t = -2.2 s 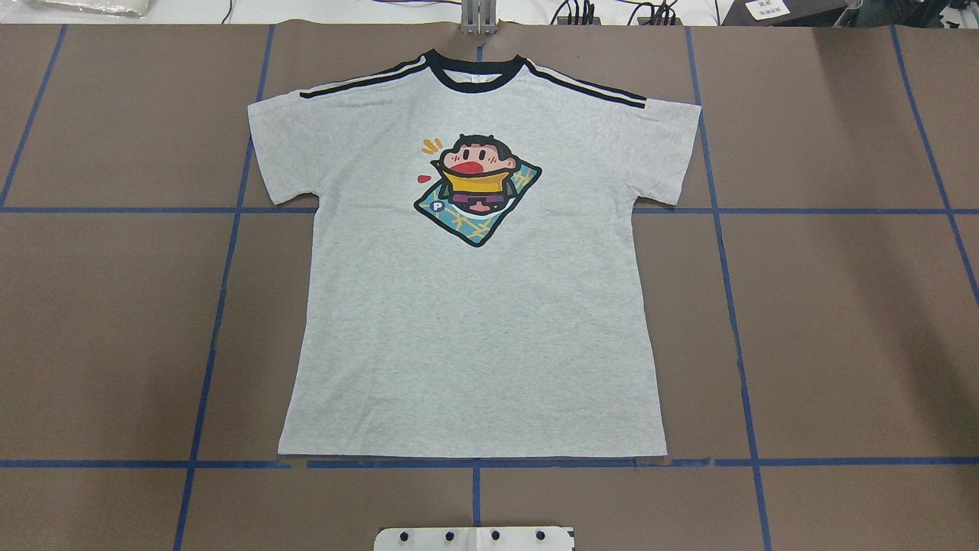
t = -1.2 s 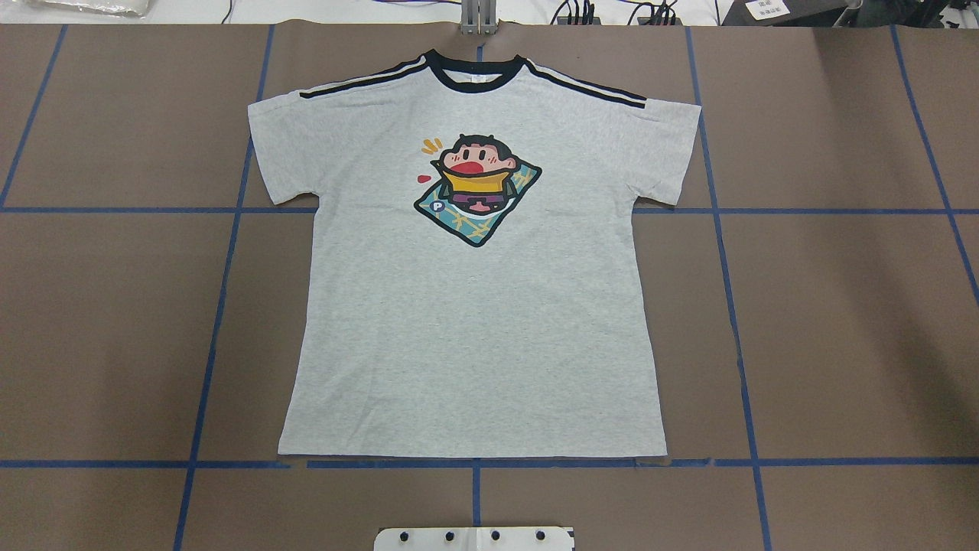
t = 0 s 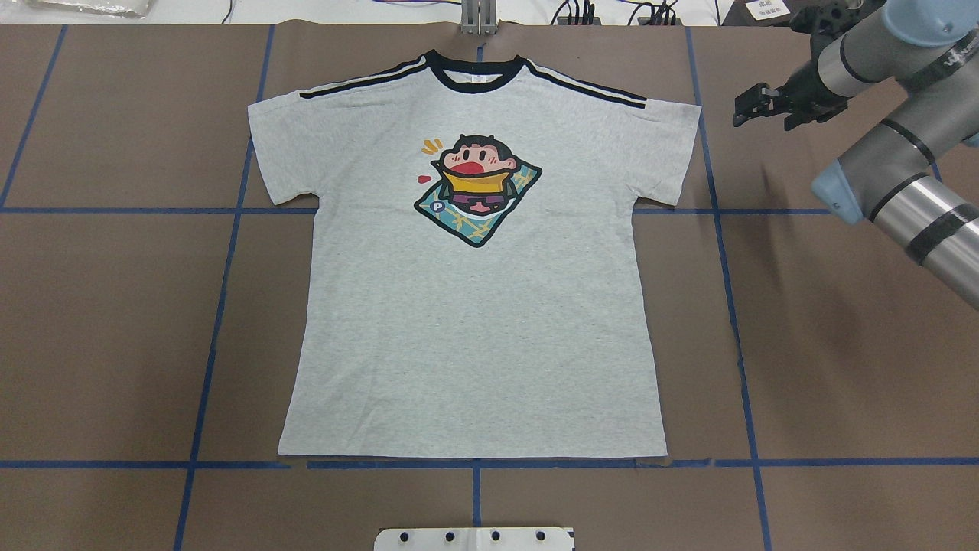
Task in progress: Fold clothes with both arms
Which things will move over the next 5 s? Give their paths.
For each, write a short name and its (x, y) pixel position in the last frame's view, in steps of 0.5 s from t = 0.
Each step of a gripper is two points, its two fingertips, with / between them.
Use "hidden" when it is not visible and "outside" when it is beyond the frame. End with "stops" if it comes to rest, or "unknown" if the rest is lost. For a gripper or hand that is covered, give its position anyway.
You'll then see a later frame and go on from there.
robot's right gripper: (733, 122)/(780, 125) (701, 114)/(743, 114) (683, 90)/(725, 92) (676, 93)/(713, 96) (682, 97)/(701, 98) (683, 97)/(702, 99) (686, 102)/(708, 104) (686, 109)/(704, 111) (689, 105)/(689, 105) (647, 102)/(647, 102) (571, 108)/(571, 108)

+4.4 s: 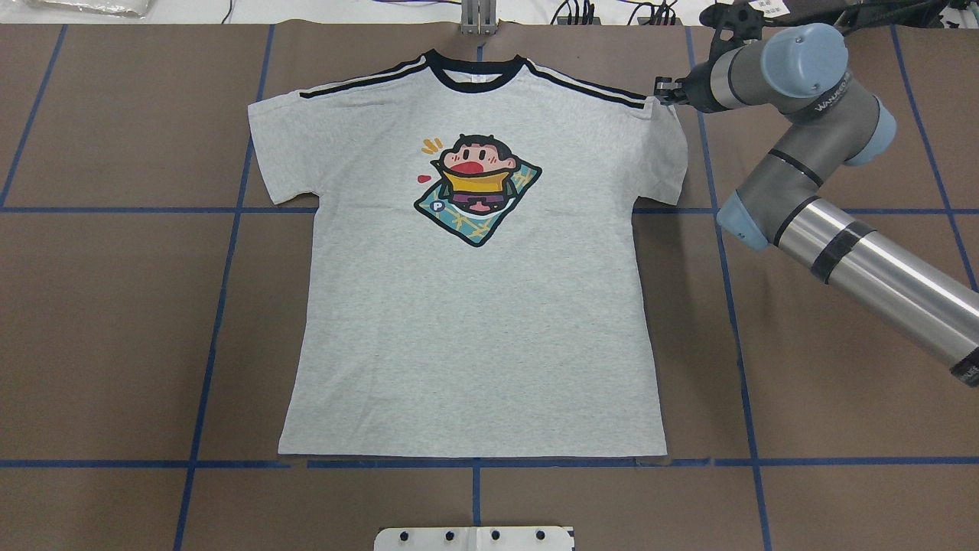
robot's left gripper: outside outside outside outside outside (22, 127)/(78, 125) (125, 124)/(176, 117) (185, 113)/(229, 101) (221, 103)/(260, 92) (237, 111)/(269, 102) (243, 117)/(269, 110)
robot's right gripper: (660, 100)/(660, 100) (583, 109)/(583, 109) (544, 101)/(544, 101) (545, 99)/(545, 99) (510, 88)/(543, 94) (526, 120)/(580, 131) (561, 152)/(617, 164) (592, 166)/(650, 178) (601, 170)/(659, 181) stops

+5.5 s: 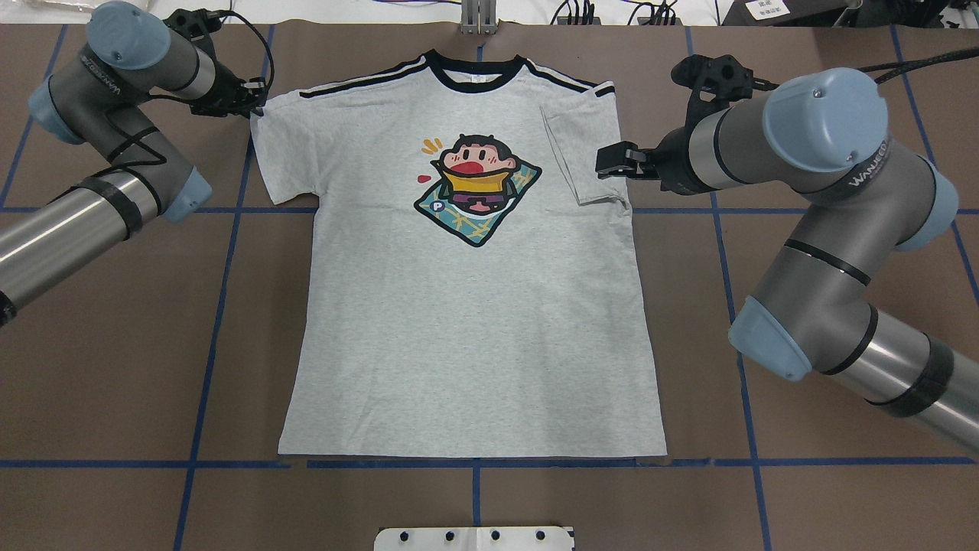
robot's left gripper: (251, 115)/(263, 112) (269, 103)/(271, 103) (328, 96)/(329, 95) (363, 98)/(365, 98) (373, 90)/(374, 89) (370, 91)/(391, 83) (359, 123)/(388, 112) (310, 183)/(341, 171) (283, 203)/(316, 191) (277, 208)/(310, 197) (278, 210)/(312, 199)
robot's right gripper: (603, 172)/(660, 183) (604, 173)/(661, 184) (604, 174)/(661, 184) (607, 175)/(663, 186) (608, 176)/(665, 187) (609, 175)/(666, 187) (608, 200)/(663, 225) (604, 311)/(659, 343) (611, 403)/(666, 437) (619, 424)/(670, 459) (627, 429)/(676, 463)

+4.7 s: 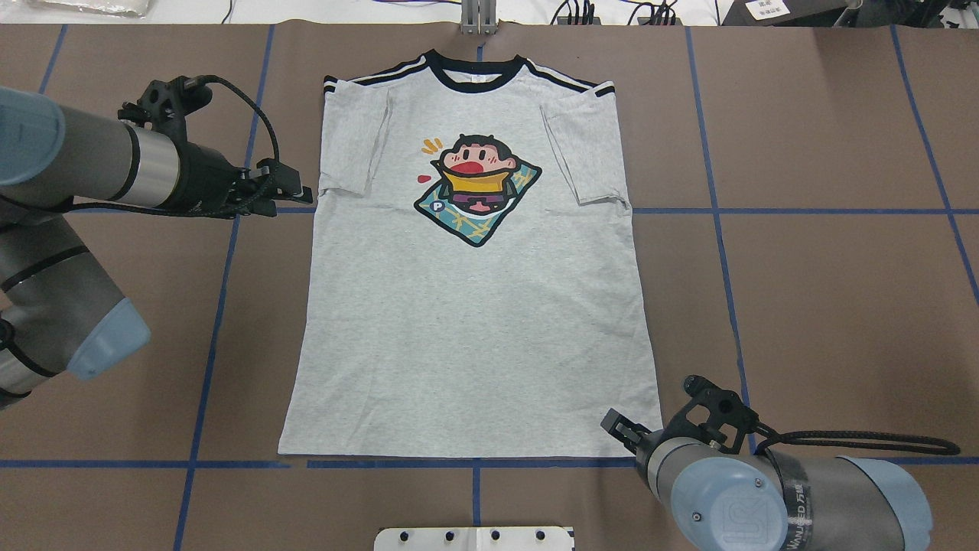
robot's left gripper: (277, 209)/(311, 198) (279, 211)/(313, 199) (279, 212)/(313, 200) (279, 212)/(313, 201) (281, 212)/(315, 201) (283, 213)/(317, 202) (308, 246)/(340, 233) (313, 346)/(347, 331) (288, 419)/(324, 404) (277, 437)/(312, 423) (271, 445)/(304, 432)
robot's right gripper: (621, 426)/(671, 461) (631, 431)/(678, 464) (630, 439)/(673, 469) (631, 440)/(673, 469) (634, 439)/(675, 467) (650, 447)/(661, 455) (652, 448)/(653, 449) stops

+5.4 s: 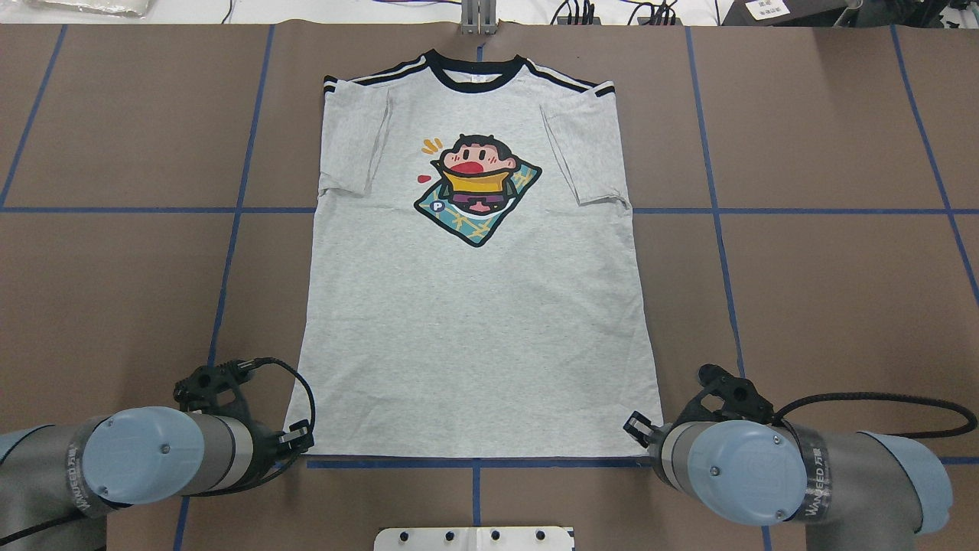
grey printed T-shirt: (474, 263) (474, 263) (474, 263) (476, 267) (481, 290) (485, 308) (482, 263) (478, 213) (474, 199) stops
robot's left gripper: (273, 456)/(304, 443) (273, 458)/(300, 447) (285, 454)/(291, 452) (294, 453)/(295, 453) (302, 489)/(303, 488) (310, 486)/(310, 485) (320, 322)/(321, 321) (304, 188)/(305, 188) (305, 141)/(305, 140) (308, 125)/(309, 125) (311, 121)/(312, 121)
robot's right gripper: (655, 448)/(656, 449) (655, 448)/(656, 448) (655, 447)/(656, 448) (658, 447)/(659, 448) (669, 478)/(671, 479) (678, 462)/(680, 464) (652, 329)/(654, 330) (647, 197)/(648, 197) (636, 134)/(637, 135) (622, 111)/(623, 112) (622, 101)/(623, 102)

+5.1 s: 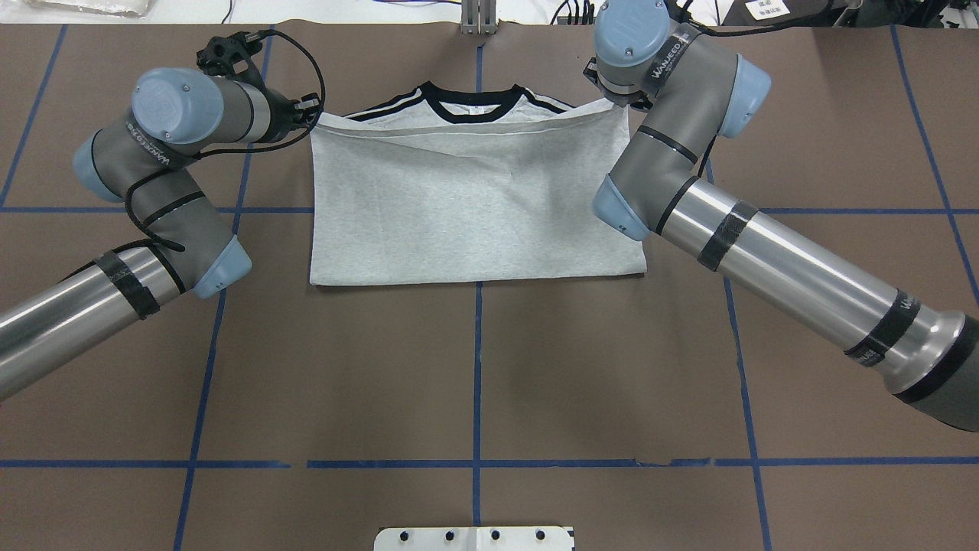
grey printed T-shirt: (474, 191) (473, 190) (471, 187) (471, 187) (471, 187) (471, 187) (471, 187) (470, 187) (470, 189) (504, 257) (535, 320)
robot's left gripper: (310, 122)/(311, 122) (307, 123)/(307, 123) (292, 117)/(307, 112) (278, 101)/(297, 95) (281, 99)/(302, 92) (284, 98)/(305, 91) (282, 98)/(303, 91) (281, 100)/(302, 93) (282, 98)/(304, 91) (301, 107)/(322, 99) (308, 133)/(331, 120)
robot's right gripper: (623, 101)/(624, 102) (623, 104)/(624, 104) (617, 97)/(631, 106) (622, 113)/(641, 125) (625, 196)/(650, 215) (619, 238)/(646, 262) (624, 246)/(650, 269) (624, 252)/(646, 273) (629, 263)/(631, 265) (633, 339)/(636, 341) (655, 493)/(658, 496)

